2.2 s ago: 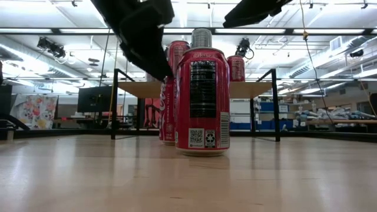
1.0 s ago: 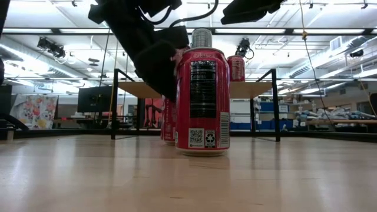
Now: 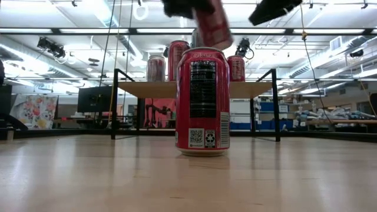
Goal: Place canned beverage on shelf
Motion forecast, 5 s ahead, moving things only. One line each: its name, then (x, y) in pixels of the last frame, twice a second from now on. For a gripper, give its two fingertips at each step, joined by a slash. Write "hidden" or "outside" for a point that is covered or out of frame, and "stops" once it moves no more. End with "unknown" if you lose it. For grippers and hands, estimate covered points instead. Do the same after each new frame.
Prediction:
red Coca-Cola can: (212, 18) (233, 26) (250, 32) (249, 27) (249, 26) (249, 24) (250, 25) (252, 26) (242, 42) (236, 54) (235, 57)
robot's left gripper: (205, 18)/(212, 10) (230, 9)/outside (244, 33)/(256, 28) (241, 24)/(252, 20) (242, 19)/(253, 15) (243, 18)/(253, 14) (239, 9)/(251, 2) outside outside (133, 0)/outside (124, 3)/outside
robot's right gripper: (248, 21)/(252, 25) (266, 21)/(270, 26) (274, 33)/(277, 37) (268, 34)/(271, 37) (255, 26)/(257, 32) (245, 34)/(247, 38) (246, 34)/(247, 39) (248, 33)/(251, 37) (232, 52)/(241, 56) (228, 59)/(241, 63) (226, 67)/(240, 70)

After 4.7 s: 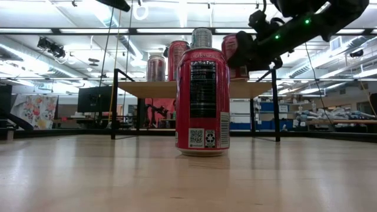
red Coca-Cola can: (235, 57) (236, 57) (240, 59) (240, 59) (241, 62) (242, 65) stops
robot's left gripper: (129, 8)/(124, 3) (125, 3)/outside (124, 4)/outside (124, 4)/outside (124, 4)/outside (124, 4)/outside (124, 4)/outside (124, 4)/outside (124, 4)/outside (121, 9)/outside (125, 11)/outside
robot's right gripper: (226, 66)/(239, 70) (227, 67)/(241, 70) (228, 56)/(244, 58) (234, 61)/(248, 62) (239, 65)/(254, 64) (242, 68)/(257, 66) (242, 68)/(258, 66) (242, 68)/(258, 66) (238, 52)/(253, 53) (238, 36)/(251, 41) (233, 22)/(235, 36)

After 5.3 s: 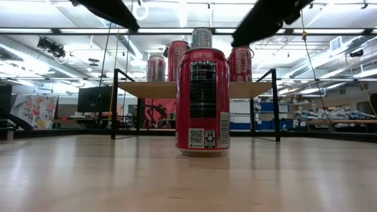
silver Diet Coke can: hidden hidden hidden (180, 109) (178, 109) (179, 109) (178, 105) (162, 75) (147, 44) (146, 51) (146, 62)
robot's left gripper: (138, 27)/(134, 21) (160, 63)/(171, 71) (157, 75)/(163, 86) (146, 87)/(144, 93) (162, 94)/(161, 95) (177, 100)/(175, 93) (182, 101)/(180, 96) (165, 64)/(163, 55) (149, 38)/(147, 29) (145, 52)/(145, 45) (148, 63)/(149, 57)
robot's right gripper: (233, 36)/(232, 46) (242, 86)/(243, 84) (222, 94)/(227, 95) (197, 95)/(202, 98) (218, 80)/(220, 81) (239, 79)/(239, 79) (243, 74)/(244, 74) (244, 76)/(245, 75) (241, 73)/(243, 73) stops

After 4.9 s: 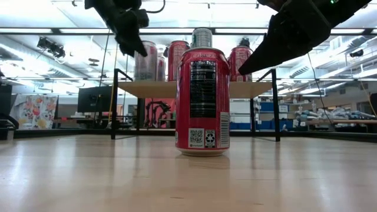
red can with black label: (203, 102) (203, 102) (203, 102) (203, 102) (203, 102) (203, 102) (203, 102) (203, 102) (210, 84) (219, 62) (227, 37)
robot's left gripper: (146, 62)/(146, 56) (149, 57)/(150, 50) (146, 61)/(149, 55) (148, 56)/(150, 50) (153, 26)/(152, 14) (136, 11)/outside (124, 44)/(102, 22) (120, 50)/(96, 32) (117, 50)/(92, 32) stops
robot's right gripper: (240, 72)/(242, 73) (239, 72)/(242, 72) (239, 71)/(241, 72) (239, 71)/(241, 72) (239, 71)/(241, 72) (238, 52)/(239, 59) (210, 21)/(204, 34) (196, 43)/(182, 58) (200, 75)/(188, 78) (206, 58)/(199, 62) (223, 20)/(221, 25)

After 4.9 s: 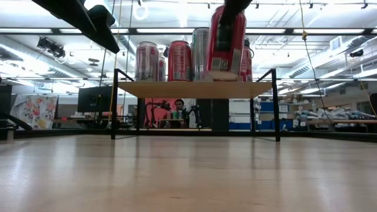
red can with black label: (226, 44) (227, 43) (226, 54) (224, 60) (224, 60) (225, 60) (226, 60) (226, 60) (226, 60) (224, 61) (222, 62)
robot's right gripper: (222, 26)/(218, 31) (224, 26)/(225, 30) (222, 41)/(224, 42) (217, 47)/(220, 48) (218, 47)/(221, 48) (217, 47)/(221, 48) (216, 43)/(220, 43) (225, 29)/(230, 27) (234, 53)/(241, 50) (229, 64)/(238, 60) (230, 65)/(235, 61)

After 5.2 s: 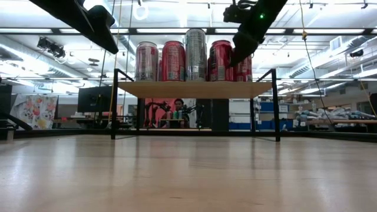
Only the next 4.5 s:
robot's right gripper: (231, 65)/(235, 61) (224, 34)/(229, 35) (213, 39)/(222, 41) (213, 42)/(221, 47) (215, 45)/(222, 50) (215, 44)/(215, 49) (215, 43)/(213, 47) (213, 43)/(214, 48) (214, 46)/(223, 52) (217, 47)/(224, 53)

